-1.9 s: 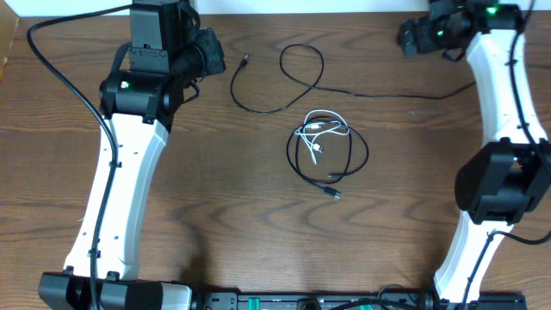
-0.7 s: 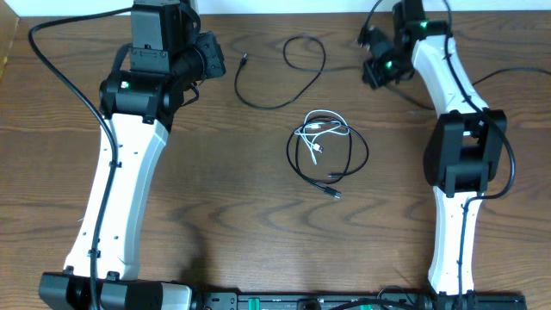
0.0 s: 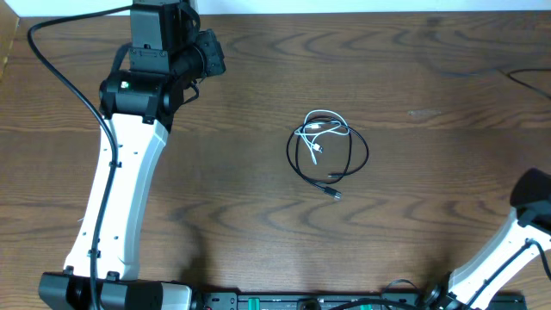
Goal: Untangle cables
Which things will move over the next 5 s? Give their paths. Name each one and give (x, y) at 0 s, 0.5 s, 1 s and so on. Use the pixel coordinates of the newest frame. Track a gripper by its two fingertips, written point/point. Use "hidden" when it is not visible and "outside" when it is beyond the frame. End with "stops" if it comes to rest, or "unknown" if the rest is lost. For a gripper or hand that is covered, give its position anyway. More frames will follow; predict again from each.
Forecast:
long black cable: (491, 65) (501, 83) (512, 101) stops
robot's left gripper: (210, 44)/(213, 43) (210, 42)/(213, 41) (210, 43)/(213, 42) (211, 57)/(214, 56) (242, 92)/(250, 91) (280, 105)/(305, 104) (300, 132)/(324, 129) (304, 118)/(326, 128) (322, 121)/(334, 140) (317, 124)/(327, 144) (320, 133)/(322, 137)
robot's right gripper: outside outside outside (434, 56)/(473, 63) (392, 71)/(428, 75) (390, 75)/(426, 80) (390, 75)/(426, 80) (391, 75)/(427, 80) (389, 85)/(424, 90) stops

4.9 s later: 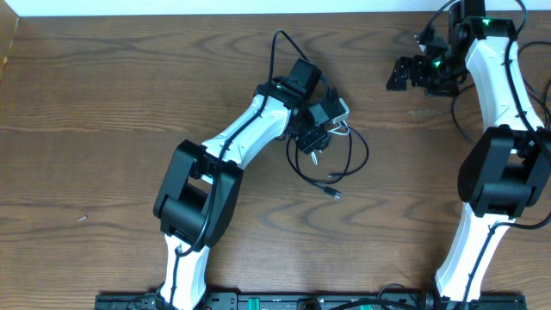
white cable: (320, 133) (321, 133) (315, 128) (303, 110) (292, 92) (278, 85) (273, 90) (272, 93) (270, 90) (267, 89) (273, 87)
short black cable: (327, 157) (327, 157) (328, 157) (314, 142) (300, 127) (281, 114) (281, 120) (280, 123) (278, 120) (276, 118) (280, 115)
robot's left gripper: (317, 130)/(325, 146) (316, 127)/(316, 128) (318, 84)/(319, 85) (304, 15)/(306, 16) outside outside outside outside stops
robot's right gripper: (388, 87)/(424, 92) (388, 85)/(424, 91) (388, 85)/(424, 91) (385, 84)/(419, 90) (354, 88)/(383, 88) (345, 90)/(374, 89) (337, 94)/(366, 93) (325, 102)/(355, 100) (292, 105)/(314, 103) (269, 109)/(286, 109) (272, 115)/(286, 114)

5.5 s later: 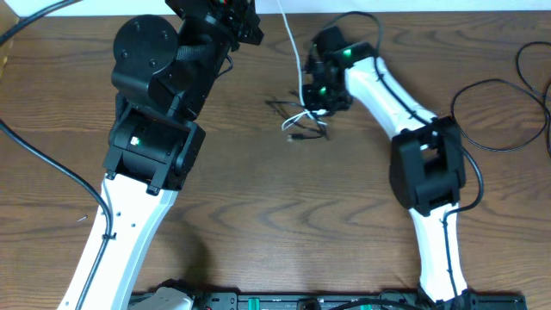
white cable: (300, 89) (337, 86) (327, 95) (322, 92) (335, 88) (341, 82) (343, 86) (338, 81) (325, 67) (347, 86) (347, 99)
short black cable: (301, 118) (358, 108) (366, 117) (352, 113) (349, 93) (341, 97) (342, 97) (333, 93) (298, 77) (284, 85) (252, 81)
robot's left gripper: outside outside (198, 58)/(200, 58) (196, 67)/(233, 63) (213, 66)/(256, 63) (273, 78)/(309, 80) (292, 86)/(321, 104) (304, 98)/(307, 100) (249, 51)/(250, 52) (222, 34)/(224, 34) (174, 28)/(176, 28)
robot's right gripper: (312, 114)/(312, 114) (369, 83)/(369, 83) (363, 77)/(363, 77) (342, 65)/(342, 65) (353, 17)/(353, 17) (349, 28)/(349, 28) (350, 31)/(350, 31) (351, 34)/(351, 34) (394, 41)/(394, 41) (422, 72)/(422, 72) (413, 108)/(413, 108)

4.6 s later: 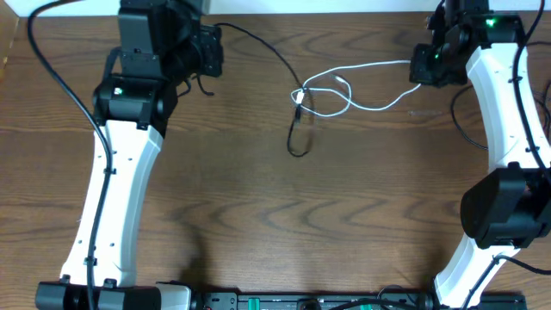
white cable: (351, 90) (346, 102) (361, 135) (367, 145) (367, 155) (367, 160) (367, 160) hidden hidden hidden (541, 54)
short black cable: (281, 86) (245, 79) (222, 99) (228, 118) (232, 129) (232, 129) (235, 129) (245, 127) (255, 125) stops
robot's left gripper: (214, 30)/(215, 30) (166, 28)/(167, 28) (144, 39)/(146, 39) (179, 41)/(180, 41) (183, 47)/(185, 47) (183, 47)/(185, 47) (192, 48)/(194, 48) (207, 53)/(209, 53) (207, 53)/(209, 53) (209, 56)/(211, 56) (226, 60)/(228, 60)
robot's right gripper: (419, 78)/(419, 78) (415, 114)/(415, 114) (419, 116)/(419, 116) (380, 110)/(413, 112) (342, 112)/(366, 110) (344, 151)/(370, 153) (346, 165)/(358, 166) (375, 78)/(375, 78) outside outside outside

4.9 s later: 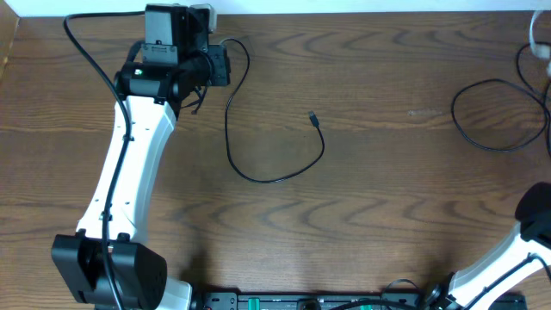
white cable: (541, 45) (543, 90) (544, 108) hidden hidden hidden (544, 108) stops
short black cable: (258, 125) (259, 125) (262, 127) (271, 134) (275, 140) (275, 139) (275, 139) (275, 139) (278, 138) (291, 136) (298, 135)
robot's left gripper: (223, 59)/(224, 59) (227, 60)/(229, 60) (230, 64)/(232, 64) (289, 102)/(291, 103) (288, 124)/(315, 132) (239, 88)/(268, 88) (203, 83)/(233, 78) stops
robot's right gripper: outside outside (501, 48)/(536, 67) (438, 49)/(475, 60) (434, 53)/(472, 64) (366, 82)/(400, 85) (301, 114)/(333, 112) (297, 125)/(320, 125) (297, 134)/(319, 134) (338, 122)/(338, 122) (340, 114)/(351, 112)

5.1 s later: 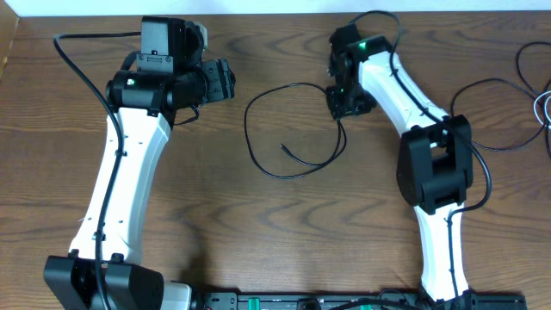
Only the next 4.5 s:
short black cable: (298, 135) (298, 135) (309, 139) (348, 115) (412, 80) (474, 67) (491, 76) stops
robot's right gripper: (335, 117)/(350, 114) (338, 136)/(349, 133) (354, 140)/(354, 140) (372, 96)/(372, 96) (492, 42)/(492, 42) outside outside (452, 64)/(490, 72) (410, 94)/(434, 94) (414, 109)/(435, 108)

